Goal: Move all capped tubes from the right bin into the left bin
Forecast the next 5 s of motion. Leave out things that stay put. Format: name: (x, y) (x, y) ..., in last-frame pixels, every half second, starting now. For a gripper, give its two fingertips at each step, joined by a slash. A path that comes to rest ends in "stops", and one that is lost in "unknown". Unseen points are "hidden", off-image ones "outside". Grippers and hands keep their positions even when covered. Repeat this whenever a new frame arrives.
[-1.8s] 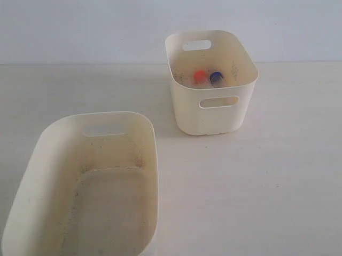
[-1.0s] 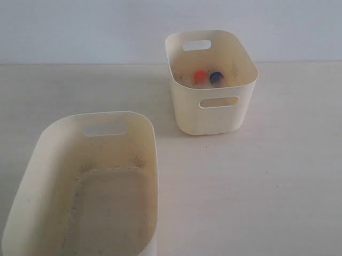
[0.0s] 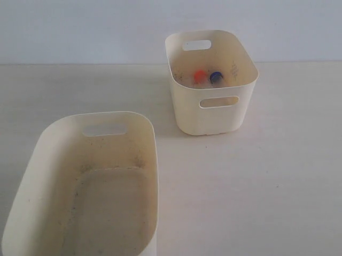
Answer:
blue-capped clear tube: hidden hidden hidden hidden hidden hidden hidden hidden hidden (189, 80) (187, 68)
robot's right gripper: outside outside outside outside (217, 41)/(217, 40) (206, 67)/(206, 67) (202, 78)/(202, 78) (200, 84)/(200, 84) (184, 85)/(204, 85) (187, 93)/(200, 93) (187, 43)/(202, 43)

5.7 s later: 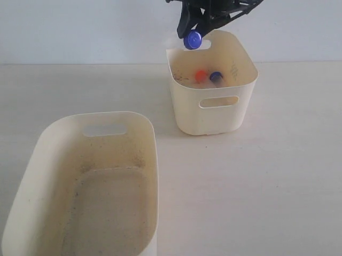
blue-capped clear tube: (183, 41) (133, 98) (96, 165) (105, 165) (117, 160) (118, 186) (118, 215) (119, 224) stops
robot's right gripper: (176, 35)/(193, 36) (128, 91)/(149, 86) (80, 171)/(107, 156) (130, 144)/(151, 129) (108, 158)/(131, 143) (105, 132)/(107, 131) (166, 42)/(166, 42) (191, 2)/(192, 2) (199, 42)/(200, 41) (202, 64)/(202, 64) (201, 77)/(201, 77)

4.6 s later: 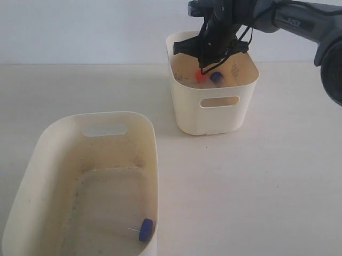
orange-capped clear tube: (205, 84) (205, 84) (205, 84) (197, 86) hidden hidden hidden (216, 26) (165, 56) (104, 181) (91, 221)
robot's right gripper: (202, 65)/(202, 65) (199, 77)/(200, 77) (188, 76)/(209, 73) (178, 81)/(199, 79) (184, 83)/(204, 77) (189, 82)/(209, 75) (193, 91)/(210, 85) (202, 40)/(217, 37) (151, 58)/(168, 60) (66, 198)/(92, 178) (52, 169)/(80, 154)

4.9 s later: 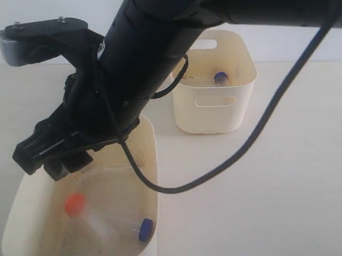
blue-capped clear tube: (119, 224) (137, 213) stops
orange-capped clear tube: (91, 217) (88, 237) stops
blue-capped clear tube: (224, 86) (224, 86) (224, 86) (224, 86) (224, 86) (224, 86) (224, 86) (224, 86) (222, 86) (216, 85) (215, 85)
cream plastic bin: (213, 82) (213, 82) (213, 82) (213, 82) (213, 82) (213, 82) (213, 82) (213, 82) (211, 82) (206, 82) (205, 82)
robot's right gripper: (41, 179)/(84, 150) (116, 120)/(117, 119) (240, 13)/(241, 12) outside (211, 42)/(212, 42) (194, 48)/(194, 48) (187, 58)/(187, 58) (187, 72)/(187, 72) (180, 72)/(199, 78) (167, 72)/(200, 82) (166, 75)/(199, 85)

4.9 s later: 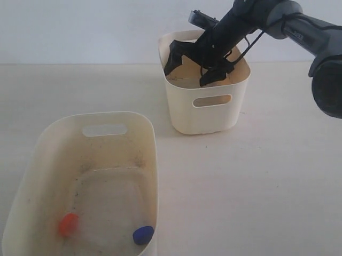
orange-capped clear tube: hidden hidden hidden hidden hidden hidden hidden (218, 41) (97, 111) (67, 117) (98, 185)
robot's right gripper: (166, 73)/(199, 83) (167, 89)/(200, 99) (167, 89)/(199, 98) (166, 84)/(198, 94) (169, 95)/(202, 96) (179, 99)/(191, 100) (191, 58)/(204, 56) (198, 8)/(215, 10) (81, 117)/(102, 119) (41, 132)/(62, 117) (51, 142)/(93, 117)

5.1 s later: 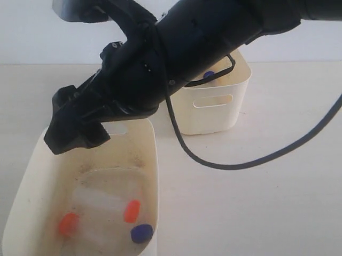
orange-capped clear tube: (90, 234) (82, 241) (79, 243) stops
orange-capped clear tube: (106, 203) (118, 221) stops
robot's right gripper: (43, 145)/(99, 115) (109, 120)/(110, 119) (224, 17)/(226, 16) (221, 18)/(223, 17) (203, 70)/(204, 69) (204, 75)/(205, 74) (196, 79)/(197, 79) (193, 84)/(205, 76) (187, 86)/(213, 72) (186, 84)/(213, 72) (189, 82)/(216, 70)

